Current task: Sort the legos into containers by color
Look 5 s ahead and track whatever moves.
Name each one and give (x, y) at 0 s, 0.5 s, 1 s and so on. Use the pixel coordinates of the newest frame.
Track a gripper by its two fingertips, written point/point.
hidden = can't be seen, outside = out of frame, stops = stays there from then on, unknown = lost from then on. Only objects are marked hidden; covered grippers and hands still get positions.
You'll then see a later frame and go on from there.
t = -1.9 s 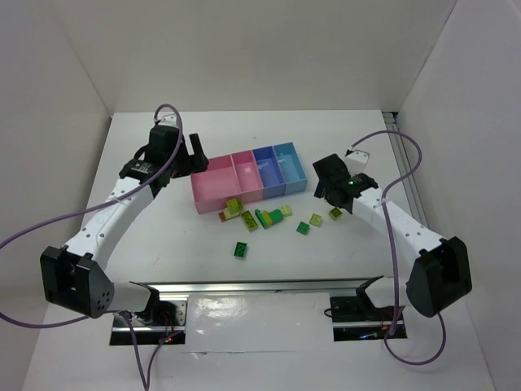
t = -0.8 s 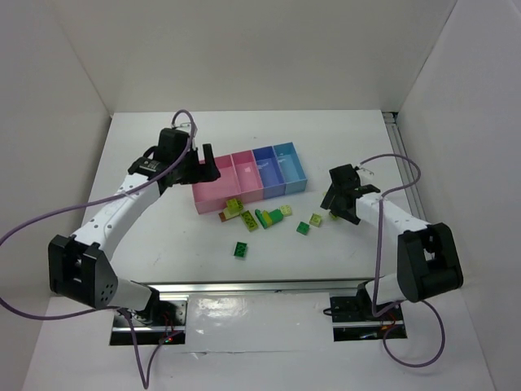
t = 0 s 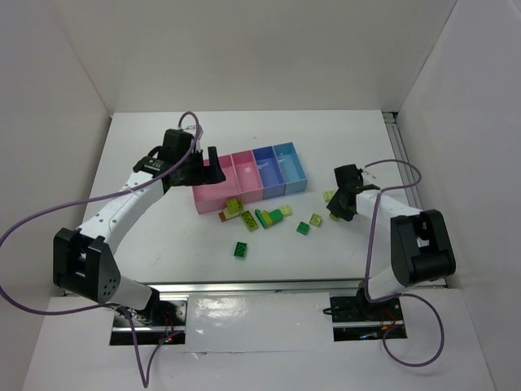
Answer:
lime square brick: (335, 215) hidden (264, 169) hidden (269, 170) (269, 170) (269, 170) hidden hidden hidden (267, 169)
long lime brick: (249, 221) (249, 221) (249, 221) (249, 221) (249, 221) (249, 221) hidden hidden (265, 171) (265, 177) (266, 182)
robot's left gripper: (196, 180)/(221, 178) (196, 179)/(221, 178) (192, 179)/(216, 177) (185, 180)/(209, 177) (176, 181)/(201, 175) stops
robot's right gripper: (333, 210)/(341, 215) (300, 166)/(310, 169) (264, 160)/(279, 162) (264, 178)/(278, 177) (241, 219)/(258, 213) (242, 220)/(256, 214) (245, 225)/(253, 222) (263, 181)/(273, 180) (259, 163)/(276, 162) (283, 181)/(299, 181) (317, 191)/(337, 200)

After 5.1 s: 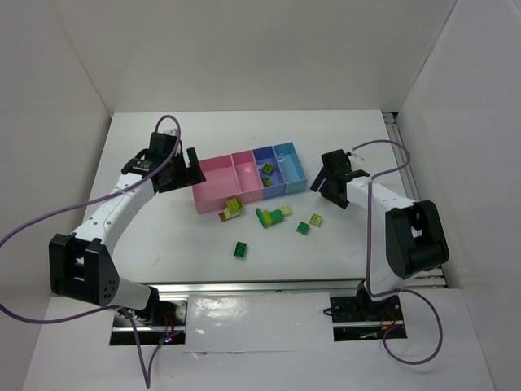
pale lime rectangular brick: hidden (326, 192) (325, 191) hidden hidden (287, 169) (285, 164) stops
pale lime square brick: (316, 220) (316, 220) (316, 220) (316, 220) (316, 220) (316, 220) (316, 220) (316, 220) hidden (295, 179) (295, 179)
robot's right gripper: (318, 191)/(336, 202) (317, 187)/(333, 200) (324, 186)/(330, 190) (303, 159)/(311, 163) (288, 162)/(297, 164) (284, 158)/(305, 164) (309, 207)/(330, 215) (313, 214)/(321, 218) (295, 151)/(303, 154) (299, 160)/(315, 166) (299, 217)/(319, 225)

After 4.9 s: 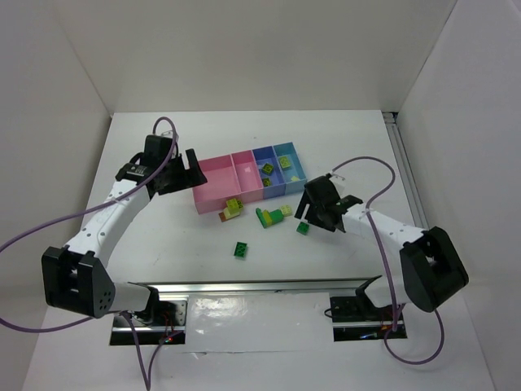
green square brick: (303, 228) hidden hidden hidden hidden (252, 181) (251, 180) (251, 180) (251, 180) hidden (246, 187)
dark green brick: (240, 250) (240, 250) (240, 250) (240, 250) (240, 250) (240, 250) (240, 250) hidden hidden hidden (240, 169)
robot's left gripper: (177, 187)/(202, 180) (177, 187)/(202, 180) (177, 189)/(202, 183) (170, 190)/(195, 182) (168, 190)/(193, 182) (168, 190)/(193, 182) (168, 190)/(192, 182) (169, 192)/(194, 184) (170, 194)/(195, 186) (174, 196)/(198, 189) (174, 198)/(198, 191)
robot's right gripper: (300, 215)/(321, 223) (295, 227)/(306, 230) (267, 192)/(276, 193) (234, 174)/(243, 174) (231, 172)/(240, 172) (238, 169)/(253, 170) (239, 224)/(263, 220) (230, 254)/(250, 249) (235, 237)/(244, 235) (247, 173)/(256, 173) (252, 172)/(264, 172)

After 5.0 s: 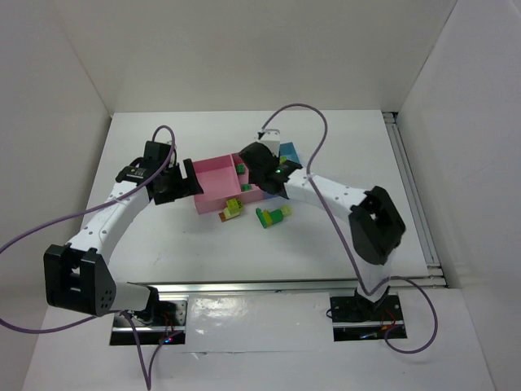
pale lime square brick: (286, 210) hidden hidden (290, 213) (293, 216) (296, 218) hidden hidden hidden (288, 168) (287, 170)
tall lime brick: (234, 204) (234, 204) (234, 204) (234, 204) (234, 204) (234, 204) (235, 204) (237, 204) (244, 208) (248, 206) (248, 205)
robot's left gripper: (174, 199)/(198, 192) (174, 198)/(199, 191) (175, 198)/(199, 191) (177, 200)/(201, 194) (197, 205)/(222, 203) (213, 213)/(236, 208) (217, 213)/(235, 207) (221, 211)/(238, 206) (222, 214)/(241, 209) (219, 208)/(242, 204) (220, 206)/(241, 203)
robot's right gripper: (256, 174)/(267, 175) (272, 207)/(293, 210) (282, 202)/(301, 205) (281, 205)/(297, 208) (290, 212)/(302, 214) (291, 213)/(306, 215) (290, 216)/(305, 217) (296, 215)/(305, 216) (295, 166)/(305, 167) (286, 155)/(303, 158) (285, 181)/(299, 182)

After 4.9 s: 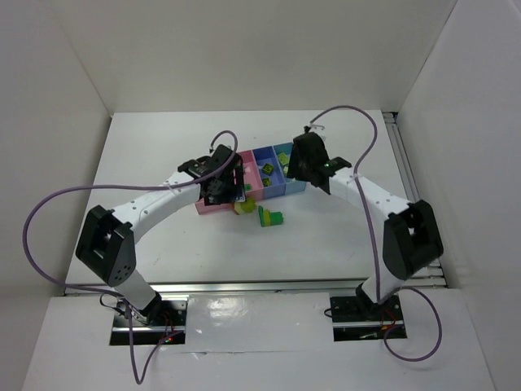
tall lime brick: (248, 205) (248, 204) (249, 204) (249, 206) (256, 202) (264, 202) (262, 206) hidden hidden hidden hidden
pale yellow-green brick: (239, 208) (239, 208) (240, 207) (241, 207) (249, 199) (258, 197) (256, 201) (254, 201) (253, 202) (254, 202) (257, 201)
orange-brown flat brick: (234, 208) (234, 208) (234, 207) (235, 207) (245, 198) (254, 195) stops
robot's left gripper: (219, 202)/(241, 199) (223, 210)/(237, 206) (229, 208)/(235, 206) (233, 206)/(233, 206) (241, 200)/(241, 200) (249, 200)/(249, 200) (249, 200)/(249, 200) (248, 202)/(248, 202) (247, 200)/(247, 200) stops
robot's right gripper: (291, 171)/(303, 173) (284, 189)/(299, 190) (285, 188)/(299, 189) (276, 195)/(292, 194) (260, 211)/(278, 204) (266, 219)/(282, 204) (256, 214)/(271, 196) (251, 213)/(263, 200) (253, 208)/(261, 200) (255, 210)/(262, 203) (260, 210)/(267, 204)

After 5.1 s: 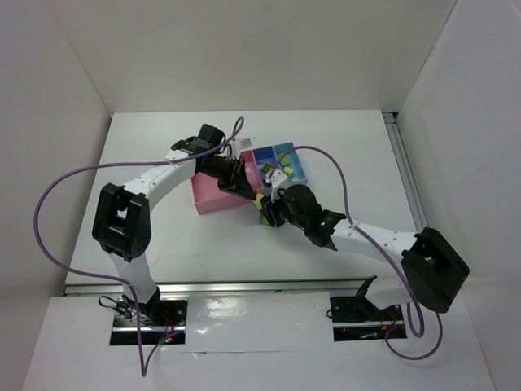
pale yellow-green brick: (259, 200) (260, 202) (248, 200) (245, 201) (243, 201) (242, 202) (243, 203) (249, 199) (266, 186) (282, 178) (289, 174)
orange-brown flat brick: (255, 197) (256, 198) (244, 196) (241, 197) (240, 198) (239, 199) (240, 200) (243, 199) (237, 194) (219, 187) (210, 186)
robot's left gripper: (250, 197)/(250, 197) (251, 198)/(251, 198) (235, 195)/(235, 195) (233, 195)/(233, 195) (232, 196)/(232, 196) (232, 197)/(232, 197) (234, 199)/(234, 199) (241, 198)/(241, 198) (229, 189)/(229, 189) (204, 171)/(204, 171) (193, 170)/(218, 164)
robot's right gripper: (262, 210)/(269, 204) (264, 211)/(271, 205) (275, 208)/(284, 203) (283, 218)/(300, 211) (273, 197)/(291, 189) (246, 216)/(259, 204) (243, 212)/(250, 205) (253, 210)/(260, 204) (258, 189)/(267, 185) (286, 160)/(295, 160) (285, 163)/(304, 162)

